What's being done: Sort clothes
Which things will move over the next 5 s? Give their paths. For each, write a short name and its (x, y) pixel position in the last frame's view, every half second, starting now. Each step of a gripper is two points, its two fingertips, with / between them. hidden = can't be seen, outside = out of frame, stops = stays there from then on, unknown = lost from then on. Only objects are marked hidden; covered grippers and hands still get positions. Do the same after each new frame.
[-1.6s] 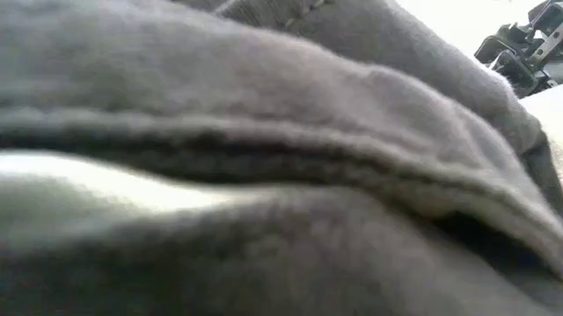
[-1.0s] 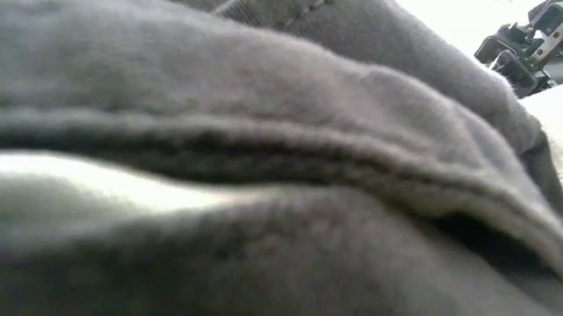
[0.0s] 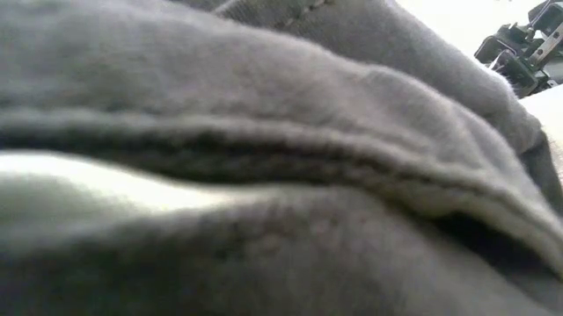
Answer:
robot's left gripper: (150, 64)/(150, 64) (150, 64)/(150, 64) (151, 63)/(151, 63) outside outside outside outside (27, 129)/outside (16, 221)/outside (63, 32)/(63, 31) outside

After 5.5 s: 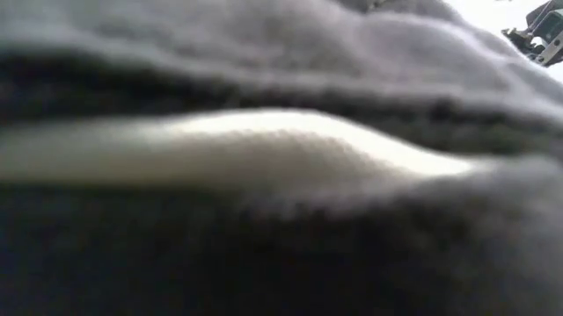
dark grey garment: (283, 154) (283, 154) (283, 154) (282, 152) (280, 149) (287, 127) (320, 15) (291, 47) (306, 72) (321, 97) (330, 112)
robot's left gripper: outside (309, 23)/(316, 15) outside outside (263, 145)/(231, 141) (272, 31)/(271, 29) outside (323, 3)/(324, 2) (373, 80)/(378, 76) (325, 33)/(336, 9) outside

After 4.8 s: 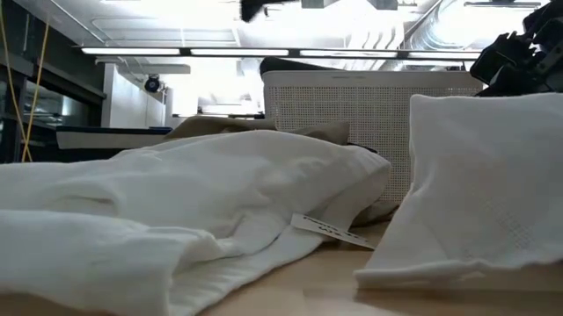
white knit top: (497, 191) (497, 191) (497, 191) (497, 191) (497, 191) (508, 200) (461, 114) (230, 29) (154, 54) (128, 102) (142, 104)
robot's right gripper: (453, 114)/(453, 114) outside outside outside outside outside outside outside outside (169, 61)/(174, 71) (194, 8)/(207, 37)

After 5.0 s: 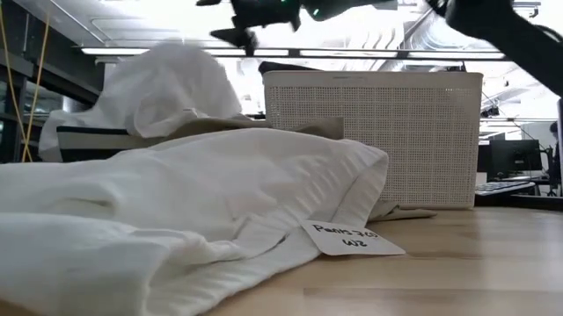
white knit top: (142, 104) (132, 136) (132, 136) (132, 136) (132, 136) (132, 136) hidden hidden hidden hidden (132, 136)
tan jacket: (262, 171) (262, 171) (262, 171) (266, 167) (263, 141) (236, 122) (240, 123) (273, 130) (295, 136) (255, 130) (239, 147)
white pants with tag: (163, 219) (163, 219) (163, 219) (183, 222) (191, 209) (160, 212) (140, 222) (138, 226) stops
robot's right gripper: (194, 8)/(207, 37) outside (295, 71)/(290, 92) (345, 190)/(344, 189) outside outside outside outside outside/(414, 0) outside/(283, 28) (298, 137)/(275, 134)

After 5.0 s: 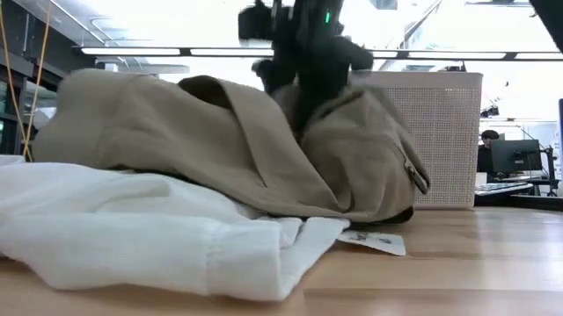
tan jacket: (239, 147) (208, 108) (178, 69) (172, 52) (151, 74) (153, 92) (168, 90) (179, 87) (176, 97) (163, 112) (147, 133)
robot's left gripper: outside outside outside outside outside outside outside outside (167, 33)/(184, 21) (144, 129)/(164, 133) (103, 200)/(115, 207)
robot's right gripper: (298, 137)/(275, 134) (310, 217)/(307, 216) outside outside (193, 16)/(193, 16) (168, 28)/(176, 48) outside/(225, 3) outside/(196, 1) outside/(197, 20) outside outside

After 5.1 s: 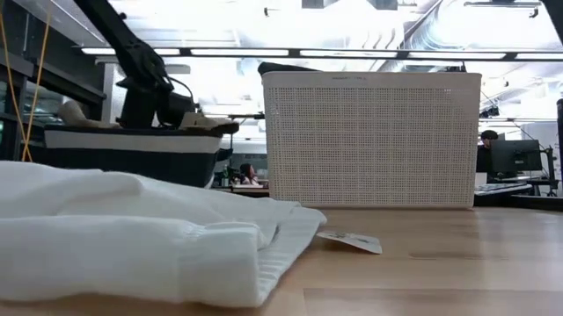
white pants with tag: (132, 235) (132, 235) (132, 235) (132, 235) (130, 232) (123, 217) (127, 205) (139, 201) (139, 201) (134, 199) (128, 196)
robot's left gripper: (104, 197)/(116, 205) (144, 123)/(158, 125) (184, 58)/(195, 44) outside (123, 127)/(50, 98) (118, 228)/(52, 234) (177, 92)/(178, 92) outside (192, 126)/(181, 117) (175, 218)/(156, 226) (188, 96)/(188, 96)

